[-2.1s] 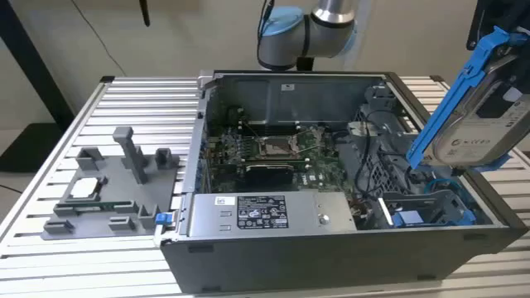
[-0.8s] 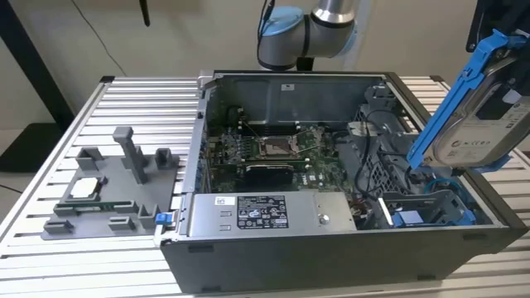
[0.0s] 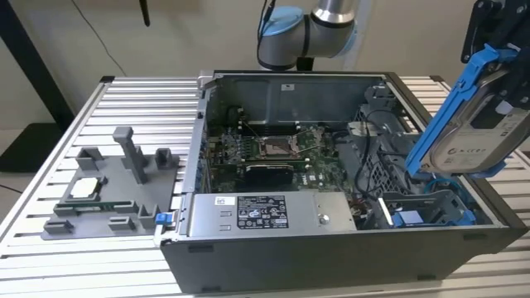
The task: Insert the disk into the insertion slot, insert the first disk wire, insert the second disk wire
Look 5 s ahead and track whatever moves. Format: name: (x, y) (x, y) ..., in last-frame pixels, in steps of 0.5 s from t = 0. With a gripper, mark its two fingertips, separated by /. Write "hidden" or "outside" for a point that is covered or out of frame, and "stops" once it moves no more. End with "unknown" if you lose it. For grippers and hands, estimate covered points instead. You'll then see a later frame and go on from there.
hard drive in blue caddy: (487, 118) (483, 123) (479, 129) (475, 134) (473, 137) (472, 138) (471, 139) (470, 141) (466, 145) (462, 150) (458, 155)
gripper: (475, 116)/(475, 116) (471, 122)/(471, 122) (467, 128)/(467, 128) (463, 134)/(463, 134) (460, 138)/(460, 138) (459, 139)/(459, 139) (459, 139)/(459, 139) (458, 141)/(458, 141) (456, 144)/(456, 144) (452, 149)/(452, 149) (449, 154)/(449, 154)

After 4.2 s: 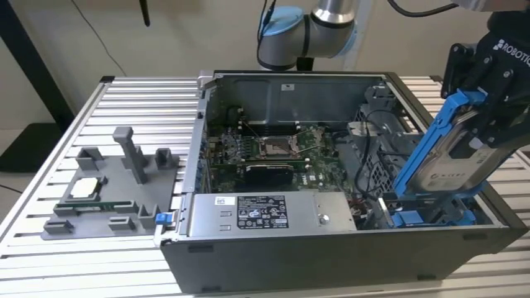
hard drive in blue caddy: (465, 147) (460, 152) (456, 157) (451, 162) (448, 166) (444, 169) (440, 174) (431, 189) (424, 201) (418, 212) (412, 222)
gripper: (455, 146)/(455, 146) (451, 151)/(451, 151) (447, 156)/(447, 156) (444, 161)/(444, 161) (440, 165)/(440, 165) (436, 169)/(436, 169) (432, 169)/(432, 169) (429, 170)/(429, 170) (418, 140)/(453, 191) (419, 139)/(454, 189) (422, 134)/(458, 184)

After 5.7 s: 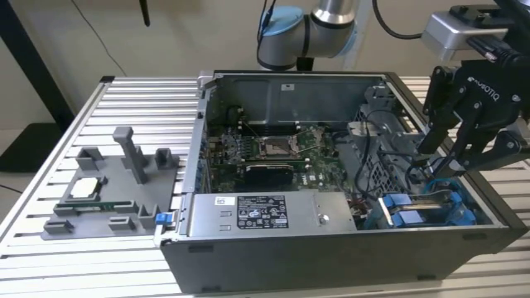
gripper: (423, 131)/(461, 182) (423, 131)/(461, 182) (423, 130)/(459, 180) (421, 127)/(458, 176) (420, 125)/(456, 173) (419, 122)/(455, 170) (419, 120)/(454, 167) (418, 117)/(453, 164) (416, 114)/(450, 160) (413, 110)/(446, 154) (411, 113)/(443, 157)

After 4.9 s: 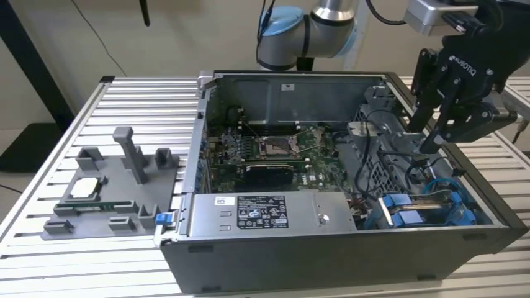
gripper: (411, 112)/(444, 156) (410, 117)/(443, 161) (412, 124)/(445, 169) (410, 129)/(444, 175) (408, 132)/(445, 177) (409, 133)/(448, 178) (423, 161)/(423, 161) stops

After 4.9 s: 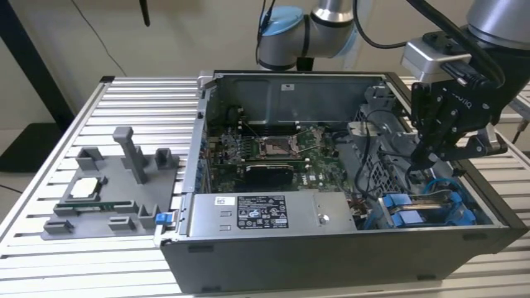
black disk cable: (402, 156) (403, 157) (403, 158) (404, 159) (404, 159) (406, 159) (409, 159) (412, 158) stops
gripper: (422, 161)/(422, 161) (424, 161)/(424, 161) (426, 164)/(426, 164) (428, 168)/(428, 168) (430, 171)/(430, 171) (433, 175)/(433, 175) (437, 179)/(437, 179) (443, 180)/(443, 180) stops

